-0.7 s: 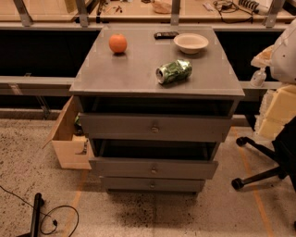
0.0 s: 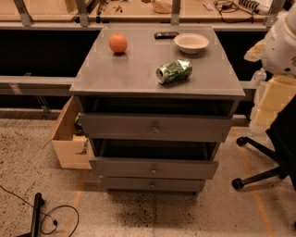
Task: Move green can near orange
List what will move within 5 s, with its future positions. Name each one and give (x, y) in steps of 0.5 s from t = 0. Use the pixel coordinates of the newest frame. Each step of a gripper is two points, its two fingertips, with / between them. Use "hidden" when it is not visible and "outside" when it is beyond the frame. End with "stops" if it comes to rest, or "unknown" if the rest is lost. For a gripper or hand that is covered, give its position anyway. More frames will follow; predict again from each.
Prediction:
green can: (174, 72) (174, 72) (174, 72) (174, 72) (174, 72) (174, 72) (166, 69) (152, 61) (144, 46) (138, 31) (139, 34)
robot gripper: (256, 130)/(254, 118) (235, 109)/(232, 96) (214, 89)/(210, 74) (195, 76)/(189, 60) (189, 79)/(182, 63) (185, 81)/(176, 65) (172, 75)/(164, 63) (158, 68)/(151, 55) (148, 55)/(142, 41) (143, 41)/(137, 26) (144, 42)/(138, 28)

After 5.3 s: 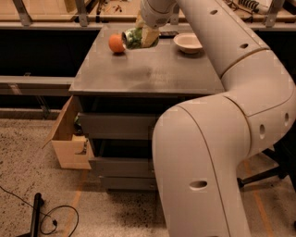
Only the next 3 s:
green can: (140, 38) (142, 40) (142, 43) (139, 47) (136, 47) (134, 47) (134, 50)
robot gripper: (145, 46)/(139, 32) (146, 48)/(141, 34) (146, 51)/(141, 38) (143, 54)/(139, 42) (140, 54)/(136, 42) (139, 55)/(134, 40) (139, 63)/(133, 40)

